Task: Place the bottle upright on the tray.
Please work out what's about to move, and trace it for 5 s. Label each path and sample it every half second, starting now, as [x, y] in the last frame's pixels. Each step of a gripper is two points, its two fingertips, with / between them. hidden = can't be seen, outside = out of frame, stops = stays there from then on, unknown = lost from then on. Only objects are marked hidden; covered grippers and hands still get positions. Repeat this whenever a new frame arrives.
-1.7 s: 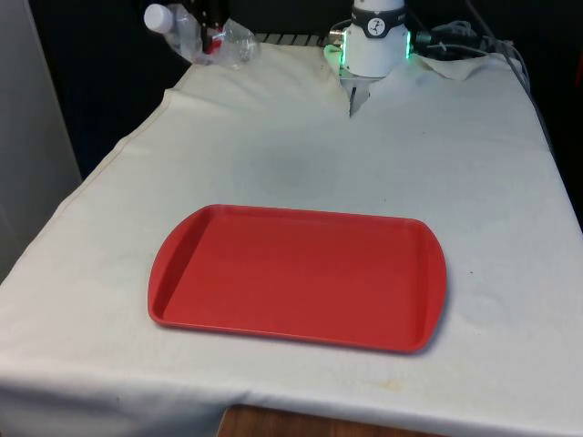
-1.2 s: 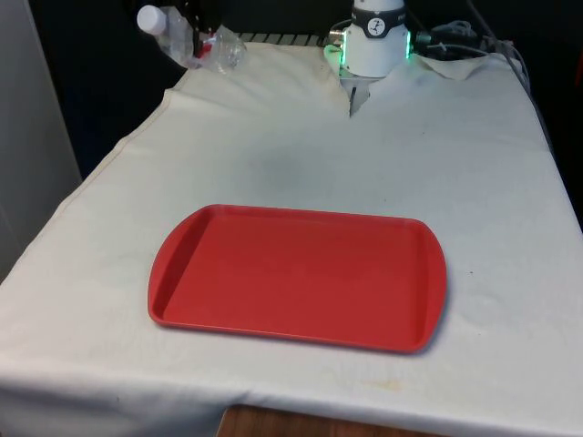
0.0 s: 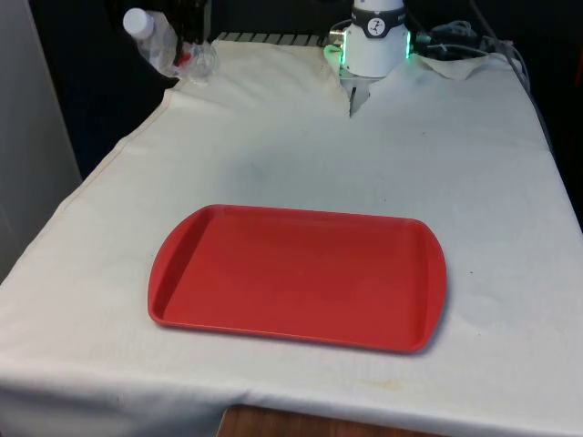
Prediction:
clear plastic bottle with white cap: [173, 48] [181, 58] [190, 64] [199, 68] [206, 67] [213, 66] [220, 65] [224, 64] [228, 63] [232, 61] [239, 57]
black two-finger robot gripper: [164, 57]/[176, 66] [171, 66]/[184, 75] [179, 72]/[193, 80] [188, 76]/[202, 85] [195, 75]/[209, 83] [202, 74]/[216, 81] [209, 73]/[223, 79] [212, 71]/[227, 77] [215, 70]/[231, 74] [220, 66]/[235, 70] [226, 61]/[241, 65]

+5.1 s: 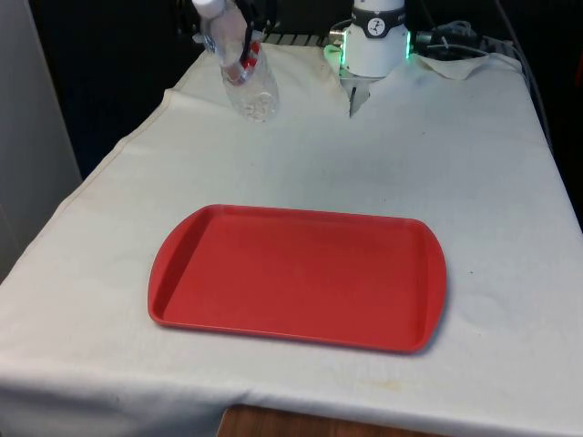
clear plastic bottle with white cap: [240, 56] [268, 58] [296, 60] [323, 61] [341, 63] [345, 66] [341, 70] [336, 75] [334, 79] [332, 96] [322, 120]
black two-finger robot gripper: [227, 60]/[242, 64] [255, 58]/[271, 60] [283, 56]/[300, 57] [311, 54]/[329, 54] [330, 54]/[348, 52] [334, 55]/[353, 53] [330, 57]/[351, 57] [326, 60]/[349, 62] [325, 65]/[349, 67] [323, 85]/[347, 89] [312, 113]/[334, 119]

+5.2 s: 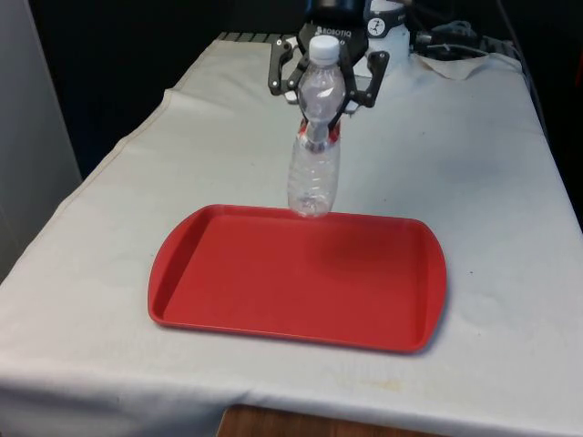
clear plastic bottle with white cap: [318, 130] [313, 138] [308, 146] [302, 154] [302, 161] [305, 174] [303, 182] [300, 190] [298, 196] [298, 200] [298, 205]
black two-finger robot gripper: [308, 125]/[329, 131] [302, 132]/[323, 138] [297, 139]/[317, 145] [291, 146]/[312, 152] [291, 152]/[311, 159] [293, 164]/[312, 171] [291, 172]/[309, 180] [287, 179]/[306, 187] [285, 185]/[303, 193] [285, 189]/[303, 197] [285, 194]/[303, 202]

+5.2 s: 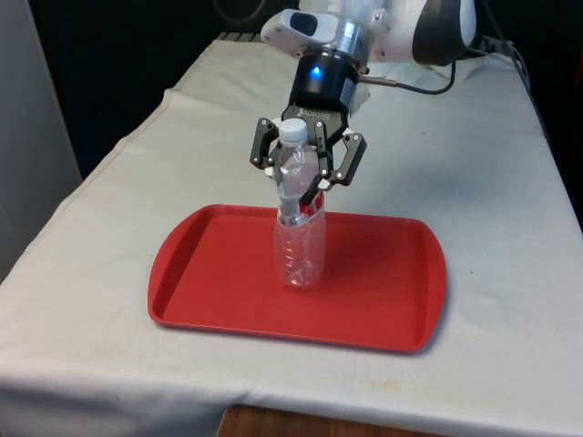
black two-finger robot gripper: [285, 196]/[303, 204] [286, 198]/[304, 206] [286, 200]/[304, 208] [286, 200]/[304, 208] [279, 198]/[309, 210] [263, 194]/[326, 209] [263, 187]/[332, 202] [267, 179]/[335, 194] [270, 163]/[339, 175] [273, 144]/[343, 155] [276, 127]/[348, 135]

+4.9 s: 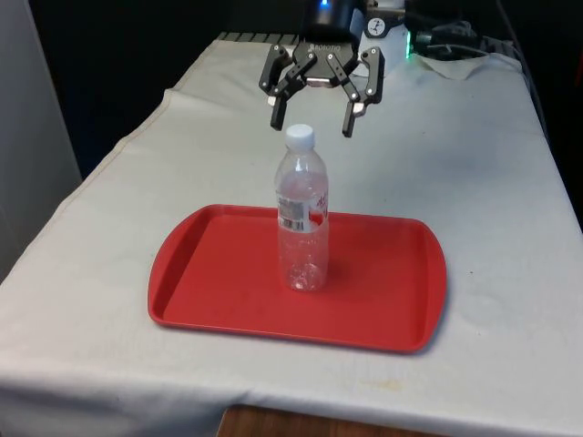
black two-finger robot gripper: [276, 128]/[347, 137] [282, 121]/[355, 125] [289, 114]/[363, 114] [295, 105]/[371, 102] [297, 100]/[375, 98] [295, 99]/[374, 99] [298, 98]/[377, 96] [298, 96]/[377, 94] [294, 94]/[374, 94] [289, 86]/[370, 87] [285, 69]/[367, 71]

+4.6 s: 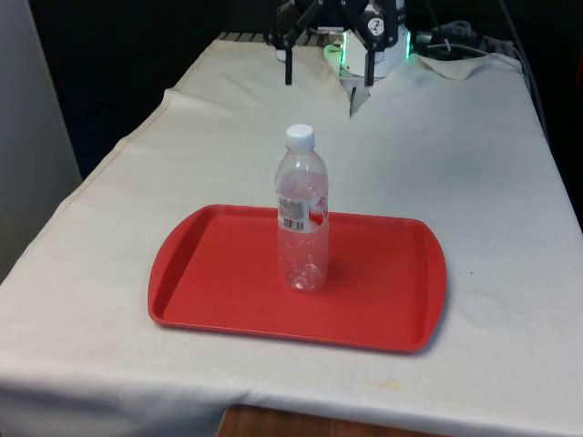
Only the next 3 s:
black two-finger robot gripper: [289, 85]/[369, 86] [284, 66]/[367, 69] [280, 48]/[364, 52] [277, 42]/[362, 46] [272, 47]/[357, 49] [269, 48]/[352, 49] [270, 46]/[351, 46]

